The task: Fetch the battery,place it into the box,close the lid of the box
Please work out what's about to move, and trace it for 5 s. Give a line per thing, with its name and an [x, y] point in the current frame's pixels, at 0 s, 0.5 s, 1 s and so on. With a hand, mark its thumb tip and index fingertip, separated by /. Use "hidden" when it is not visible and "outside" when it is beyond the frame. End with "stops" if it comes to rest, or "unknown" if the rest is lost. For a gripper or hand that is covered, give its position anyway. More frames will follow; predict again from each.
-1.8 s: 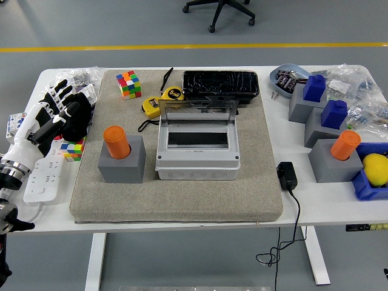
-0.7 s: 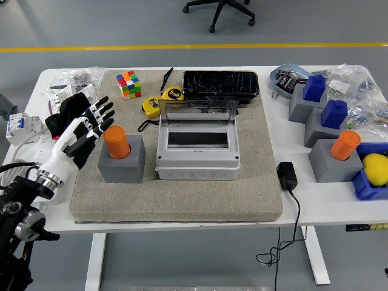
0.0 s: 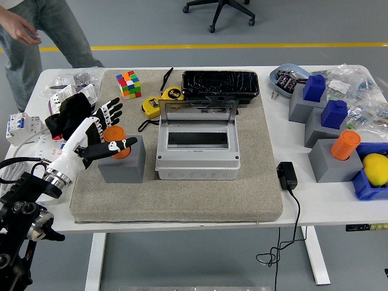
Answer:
orange cylindrical battery: [117, 142] [118, 142] [118, 142] [118, 142] [117, 142] [115, 142] [107, 144] [105, 140] [102, 122] [110, 106] [166, 103]
black and white robot hand: [136, 140]/[118, 99] [142, 145]/[124, 102] [141, 142]/[122, 104] [141, 140]/[128, 115] [139, 139]/[122, 128] [138, 137]/[115, 132] [136, 135]/[108, 135] [134, 127]/[105, 129] [134, 112]/[103, 112] [146, 99]/[113, 100] [209, 103]/[175, 104]
human hand on the left: [37, 35]/[40, 42] [48, 44]/[46, 52] [91, 49]/[89, 55] [144, 33]/[145, 39] [156, 37]/[154, 43] [155, 40]/[152, 47] [154, 40]/[152, 47] [152, 41]/[150, 47] [151, 39]/[149, 46] [151, 36]/[149, 42] [152, 31]/[154, 36]
human hand on the right: outside outside [205, 42]/[207, 53] [244, 52]/[244, 60] [247, 45]/[248, 56] [239, 44]/[237, 48] [236, 45]/[238, 59] [238, 49]/[235, 53] [214, 70]/[210, 78] [195, 89]/[190, 101] [195, 100]/[192, 117]

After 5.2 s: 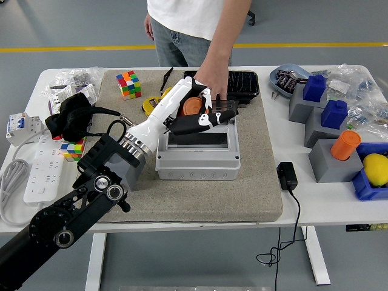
orange cylindrical battery: [192, 113] [210, 134] [202, 139] [189, 130] [188, 129] [189, 130] [187, 133] [185, 138] [184, 140] hidden [184, 140]
black and white robot hand: [235, 113]/[202, 113] [253, 136]/[222, 132] [249, 138]/[211, 133] [235, 132]/[199, 126] [233, 134]/[196, 127] [234, 135]/[198, 128] [235, 137]/[207, 129] [239, 139]/[222, 128] [255, 139]/[246, 130] [243, 118]/[254, 133] [142, 23]/[204, 38]
human hand on the left: [152, 35]/[154, 40] [152, 36]/[154, 41] [152, 36]/[154, 41] [152, 36]/[154, 41] [152, 36]/[154, 41] [152, 36]/[154, 41] [152, 36]/[154, 41] [152, 36]/[154, 41] [152, 36]/[154, 41] [153, 30]/[155, 35] [154, 27]/[156, 32]
human hand on the right: [195, 101]/[192, 117] [193, 99]/[190, 115] [193, 99]/[190, 115] [195, 97]/[195, 112] [195, 97]/[196, 112] [195, 97]/[196, 112] [195, 97]/[194, 112] [195, 96]/[193, 112] [196, 86]/[195, 110] [260, 105]/[267, 116] [217, 115]/[212, 129]

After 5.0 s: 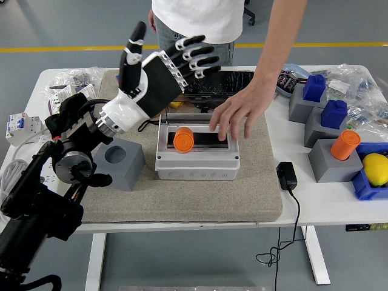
orange cylindrical battery: [184, 140] [200, 142] [204, 144] stops
tinted transparent box lid: [198, 109] [198, 109] [198, 110] [198, 111] [198, 111] [198, 112] [198, 112] [199, 113] [199, 118] [199, 129] [198, 136]
black and white robot hand: [142, 23]/[204, 38] [41, 4]/[91, 6] [109, 21]/[119, 16] [161, 62]/[152, 50] [178, 91]/[164, 78] [187, 102]/[173, 90] [192, 109]/[181, 93] [201, 120]/[191, 102] [212, 132]/[203, 111] [221, 149]/[213, 130] [221, 156]/[214, 138]
human hand on the left: [154, 27]/[156, 32] [155, 25]/[157, 30] [153, 33]/[155, 38] [151, 36]/[154, 41] [151, 36]/[154, 41] [152, 36]/[154, 41] [152, 36]/[154, 41] [152, 36]/[154, 41] [152, 36]/[154, 41] [152, 34]/[154, 39] [158, 22]/[159, 27]
human hand on the right: [217, 115]/[212, 129] [232, 127]/[233, 141] [205, 104]/[202, 118] [194, 102]/[191, 117] [194, 102]/[191, 117] [194, 102]/[191, 117] [194, 102]/[191, 117] [194, 101]/[190, 116] stops

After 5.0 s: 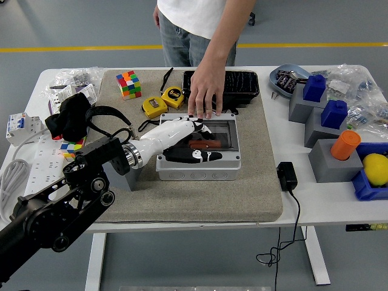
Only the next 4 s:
black and white robot hand: [221, 156]/[214, 138] [201, 120]/[195, 107] [119, 61]/[135, 59] [15, 38]/[57, 39] [13, 71]/[4, 62] outside outside [4, 80]/[0, 70] [0, 80]/[0, 72]
human hand on the right: [193, 99]/[190, 115] [147, 73]/[151, 86] [82, 38]/[92, 46] outside outside outside outside outside outside

